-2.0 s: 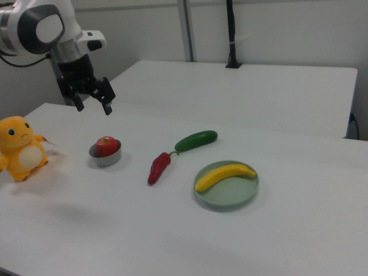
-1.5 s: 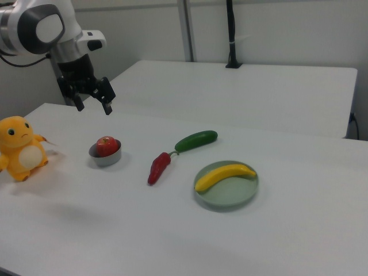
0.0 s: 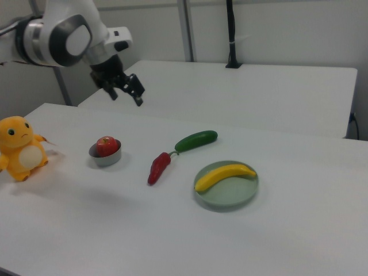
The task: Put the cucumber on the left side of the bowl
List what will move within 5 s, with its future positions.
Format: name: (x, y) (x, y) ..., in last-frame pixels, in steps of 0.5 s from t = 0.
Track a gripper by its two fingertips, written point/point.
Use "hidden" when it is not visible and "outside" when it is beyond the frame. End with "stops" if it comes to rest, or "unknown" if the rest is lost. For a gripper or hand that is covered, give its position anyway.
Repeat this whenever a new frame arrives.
green cucumber: (196, 140) (196, 140) (196, 140) (196, 140) (196, 140) (196, 140) (197, 140) (197, 140) (197, 130) (193, 113) (168, 100)
gripper: (139, 104)/(116, 99) (175, 100)/(157, 92) (191, 112)/(176, 102) (197, 129)/(183, 116) (199, 141)/(185, 128) (200, 144)/(186, 132) (200, 146)/(187, 134) (198, 144)/(190, 139) (198, 143)/(190, 138) (196, 116)/(188, 111) (179, 93)/(171, 88)

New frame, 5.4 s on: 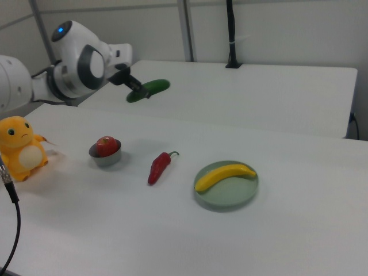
green cucumber: (148, 90) (110, 102) (91, 114) (86, 128) (82, 141) (84, 149) (85, 153) stops
gripper: (149, 96)/(142, 90) (106, 105)/(99, 100) (87, 125)/(79, 121) (80, 137)/(72, 135) (83, 146)/(74, 144) (87, 145)/(71, 142) (91, 137)/(74, 133) (95, 119)/(79, 113) (82, 105)/(70, 94) (79, 107)/(71, 95) (86, 110)/(73, 98)

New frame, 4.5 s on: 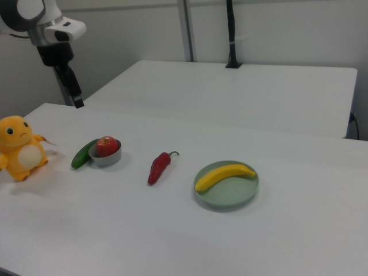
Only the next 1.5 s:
gripper: (79, 107)/(71, 95) (86, 110)/(73, 99) (93, 105)/(71, 98) (107, 102)/(80, 98)

